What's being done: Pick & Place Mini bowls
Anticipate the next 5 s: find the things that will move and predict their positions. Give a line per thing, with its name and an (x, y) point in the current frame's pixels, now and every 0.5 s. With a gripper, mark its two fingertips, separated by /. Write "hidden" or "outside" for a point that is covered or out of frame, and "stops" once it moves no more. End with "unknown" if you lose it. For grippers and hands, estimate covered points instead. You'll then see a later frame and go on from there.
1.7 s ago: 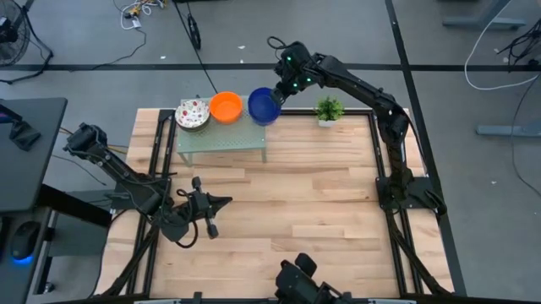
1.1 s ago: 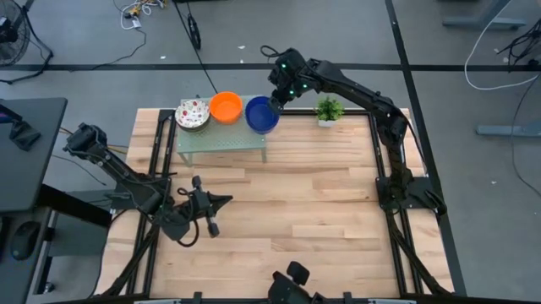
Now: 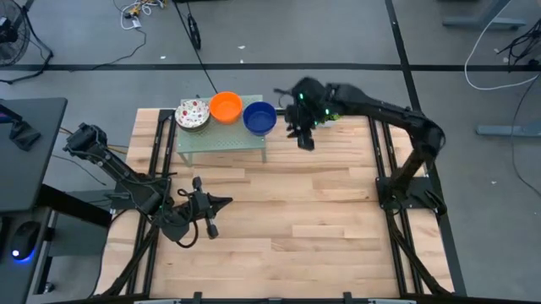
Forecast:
robot's left gripper: (233, 199)/(233, 199) (232, 195)/(232, 195) (232, 195)/(232, 195) (232, 195)/(232, 195) (232, 198)/(233, 198) (233, 192)/(233, 193) (232, 187)/(232, 187) (222, 165)/(222, 165) (205, 165)/(205, 165) (209, 186)/(209, 186) (207, 177)/(207, 177)
robot's right gripper: (288, 136)/(288, 130) (280, 127)/(280, 126) (274, 121)/(274, 120) (280, 119)/(281, 119) (318, 159)/(318, 159) (343, 174)/(343, 173) (339, 163)/(339, 163) stops

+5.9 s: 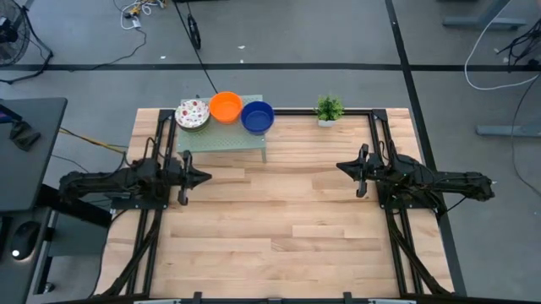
robot's right gripper: (336, 166)/(336, 165) (337, 167)/(337, 167) (339, 184)/(339, 184) stops

